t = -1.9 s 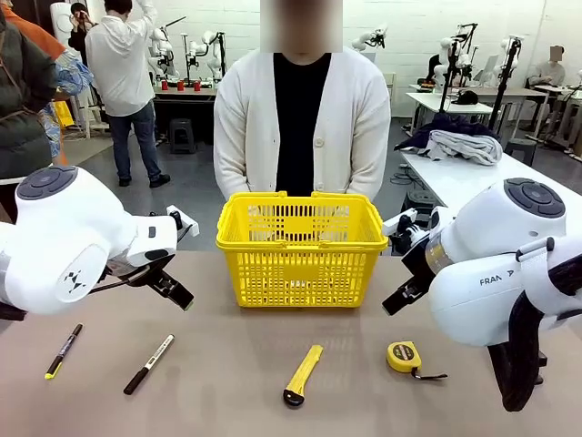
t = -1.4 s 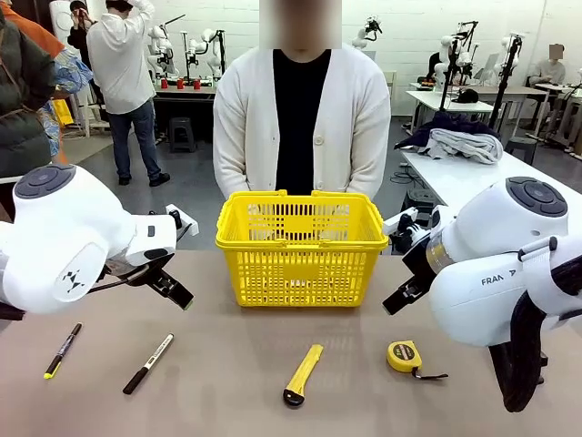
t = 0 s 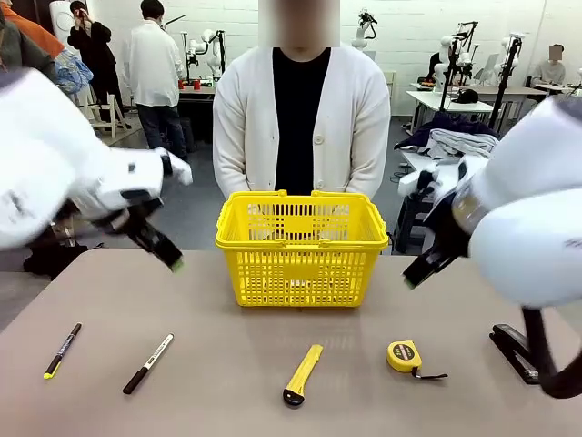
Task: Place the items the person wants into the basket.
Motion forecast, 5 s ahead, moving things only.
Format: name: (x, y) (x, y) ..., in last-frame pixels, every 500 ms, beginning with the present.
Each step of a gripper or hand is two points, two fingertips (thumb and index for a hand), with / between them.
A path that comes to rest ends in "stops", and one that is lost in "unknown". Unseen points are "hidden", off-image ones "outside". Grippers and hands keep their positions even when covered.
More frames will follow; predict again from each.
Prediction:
hand on the left: outside outside outside outside outside outside outside outside (155, 255)/(121, 270) (135, 282)/(87, 307) (137, 283)/(90, 308)
robot's left gripper: (179, 269)/(148, 246) (162, 195)/(128, 172) (162, 196)/(128, 172) (114, 169)/(113, 167) outside outside outside stops
robot's right gripper: (442, 263)/(407, 285) (480, 189)/(436, 211) (481, 188)/(436, 211) (518, 186)/(484, 196) outside outside outside stops

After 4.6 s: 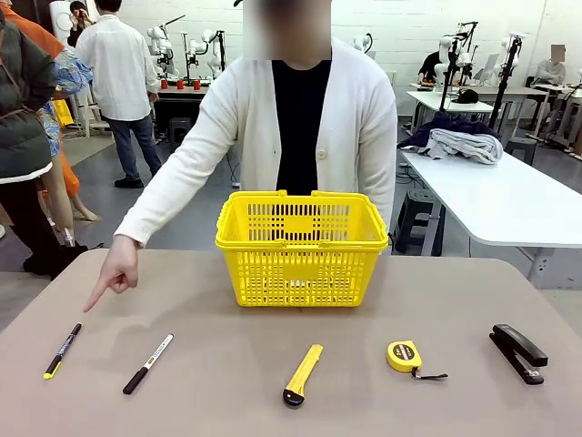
hand on the left: (133, 285)/(85, 310) (138, 282)/(91, 307) (143, 279)/(97, 303) (148, 277)/(104, 300) (146, 278)/(100, 301) (145, 280)/(98, 301) (144, 280)/(98, 301) (144, 280)/(98, 301) (180, 245)/(158, 258) outside outside
robot's left gripper: outside outside (5, 208)/outside (36, 296)/(5, 274) (57, 308)/(26, 290) (62, 308)/(30, 291) (64, 309)/(30, 293) (87, 319)/(45, 311) (88, 329)/(49, 320) (92, 343)/(54, 334) (89, 340)/(60, 334)

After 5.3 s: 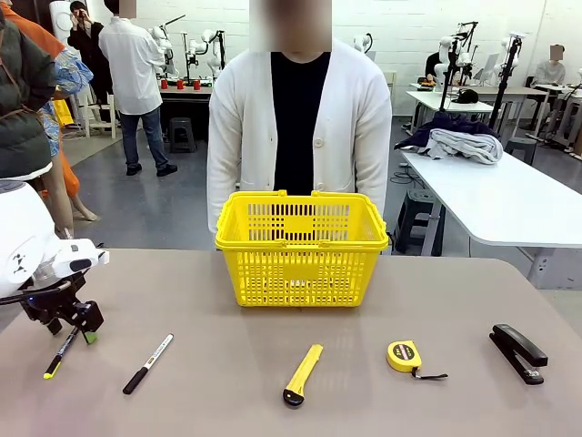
black and yellow highlighter: (64, 351) (64, 351) (58, 353) (24, 324) (5, 272) (13, 236) (13, 236) (190, 203) (274, 197) (275, 196) (274, 204)
robot's left gripper: (81, 340)/(69, 337) (79, 336)/(74, 335) (79, 336)/(75, 335) (63, 322)/(59, 320) (37, 248)/(33, 246) (49, 225)/(45, 223) (53, 225)/(50, 223) (239, 208)/(239, 204) (296, 206)/(297, 203) stops

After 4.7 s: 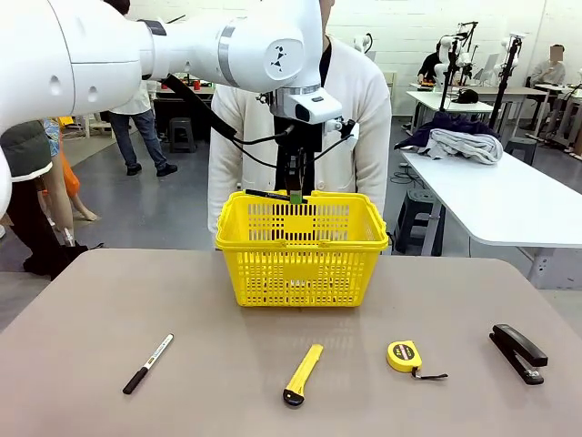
black and yellow highlighter: (275, 196) (273, 209) (273, 224) (277, 241) (278, 254) (279, 261) (282, 270) (284, 280) (286, 286) stops
hand on the left: outside outside outside outside outside outside outside outside outside (294, 90)/(291, 86) (297, 62)/(291, 50)
robot's left gripper: (297, 204)/(297, 201) (296, 210)/(297, 208) (297, 230)/(297, 228) (298, 246)/(299, 243) (299, 258)/(301, 247) (297, 257)/(301, 239) (296, 257)/(300, 239) (285, 218)/(287, 200) (217, 177)/(217, 157) (152, 215)/(149, 192) (153, 216)/(150, 192)

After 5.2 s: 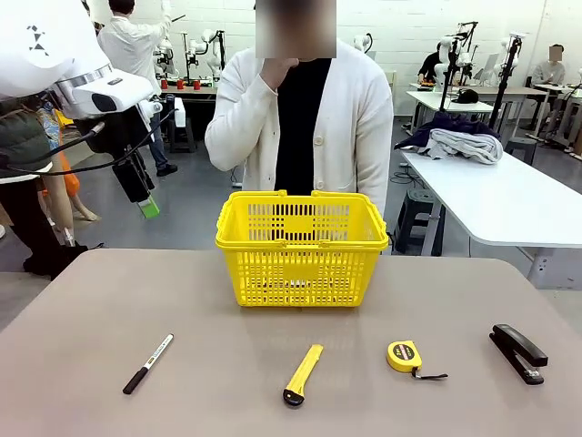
hand on the left: (297, 62)/(291, 50) (298, 71)/(293, 59) outside outside outside outside outside outside outside (183, 294)/(155, 333) (187, 283)/(159, 320)
robot's left gripper: (153, 216)/(150, 192) (38, 174)/(55, 151) outside outside outside stops

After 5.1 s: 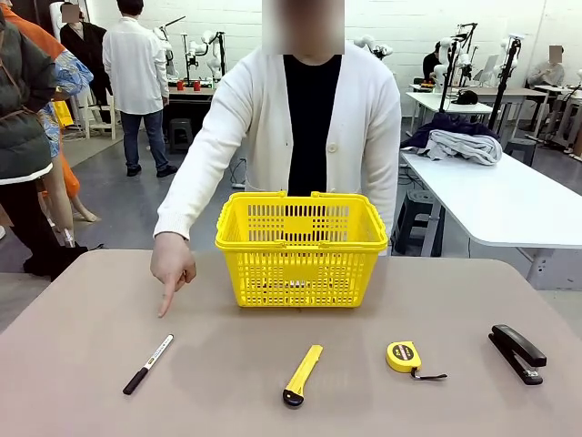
hand on the left: (188, 281)/(160, 317) (191, 281)/(162, 315) (189, 282)/(161, 317) (189, 282)/(161, 317) (192, 279)/(166, 311) (207, 265)/(190, 285) (222, 251)/(214, 260) outside outside outside outside
robot's left gripper: outside (12, 231)/(8, 207) (86, 321)/(69, 294) (106, 329)/(87, 303) (105, 330)/(87, 303) (149, 331)/(121, 307) (175, 348)/(142, 326) (170, 366)/(139, 345) (162, 368)/(147, 358) (159, 363)/(154, 359) (161, 361)/(157, 359)

